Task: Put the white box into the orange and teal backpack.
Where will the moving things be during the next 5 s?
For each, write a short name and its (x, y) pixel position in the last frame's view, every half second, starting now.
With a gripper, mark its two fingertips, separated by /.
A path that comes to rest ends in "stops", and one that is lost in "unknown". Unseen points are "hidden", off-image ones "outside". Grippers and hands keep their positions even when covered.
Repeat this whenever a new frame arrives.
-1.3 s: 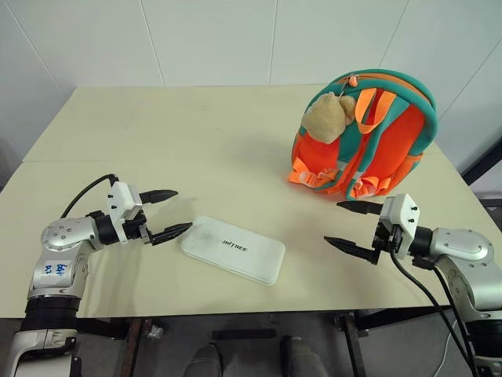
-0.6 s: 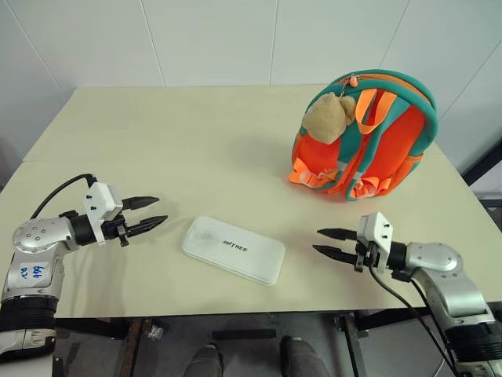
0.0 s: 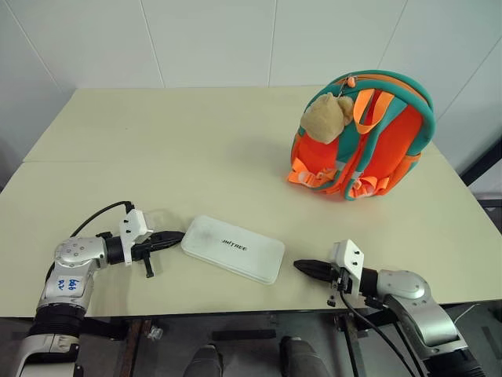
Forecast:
white box: (234, 250) (241, 253) (248, 256) (255, 258) (254, 249) (255, 243) (255, 242) (253, 242) (246, 241) stops
left gripper: (185, 233)/(186, 236) (192, 237)/(193, 239) (199, 240)/(199, 242) (205, 241)/(206, 243) (205, 236)/(205, 239) (205, 242)/(205, 244) (209, 243)/(211, 243) (213, 242)/(217, 239) (218, 241)/(225, 236) (226, 244)/(232, 240) (231, 246)/(235, 243)
right gripper: (294, 262)/(293, 264) (303, 262)/(303, 265) (312, 263)/(312, 266) (315, 266)/(315, 269) (305, 254)/(304, 257) (304, 244)/(304, 247) (303, 242)/(300, 251) (302, 242)/(294, 259) (296, 242)/(285, 265) (300, 237)/(290, 260) (308, 225)/(298, 247)

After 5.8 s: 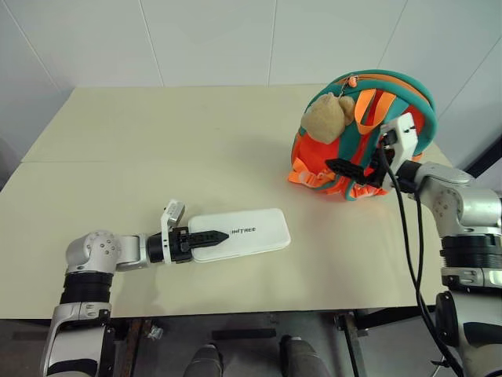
white box: (238, 234) (208, 216) (174, 199) (164, 192) (165, 178) (190, 164) (219, 154) (245, 152) (273, 160) hidden hidden
orange and teal backpack: (363, 135) (349, 131) (336, 157) (328, 182) (331, 184) (332, 188) (335, 189) (336, 188) (336, 186) (340, 188) (330, 187)
tan plush keychain: (327, 118) (304, 110) (279, 153) (278, 183) (294, 191) (301, 199) (294, 196) (292, 190) (295, 188) (289, 188) (287, 188)
left gripper: (225, 238)/(230, 236) (198, 221)/(202, 218) (169, 210)/(172, 206) (160, 207)/(163, 203) (159, 195)/(162, 192) (180, 181)/(184, 183) (204, 163)/(207, 173) (229, 154)/(230, 168) (258, 158)/(257, 173) (305, 169)/(302, 184) (279, 150)/(278, 186)
right gripper: (327, 162)/(325, 162) (311, 151)/(304, 153) (304, 197)/(301, 202) (311, 229)/(310, 235) (320, 229)/(320, 234) (325, 234)/(325, 239) (323, 237)/(324, 243) (325, 239)/(326, 245) (328, 242)/(329, 247) (319, 243)/(320, 249) (316, 241)/(317, 246)

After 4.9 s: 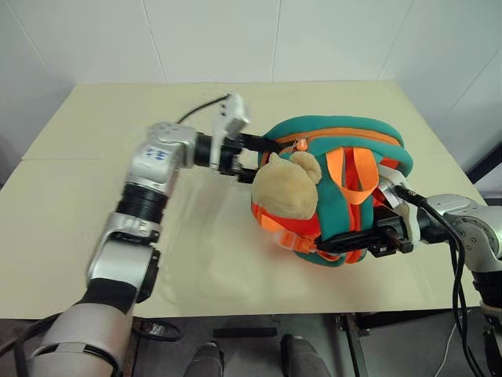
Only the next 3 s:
orange and teal backpack: (329, 187) (330, 187) (329, 186) (324, 186) (317, 187) (318, 185) (319, 181)
tan plush keychain: (286, 186) (289, 193) (289, 192) (256, 185) (215, 179) (219, 193) (221, 200)
left gripper: (285, 148)/(285, 181) (253, 159)/(248, 203) (293, 172)/(296, 218) (264, 169)/(265, 200) (220, 166)/(221, 189) (221, 181)/(225, 203) (221, 186)/(228, 210)
right gripper: (316, 242)/(317, 247) (315, 236)/(317, 241) (311, 232)/(313, 237) (310, 235)/(311, 240) (309, 237)/(310, 243) (309, 231)/(308, 236) (308, 221)/(305, 225)

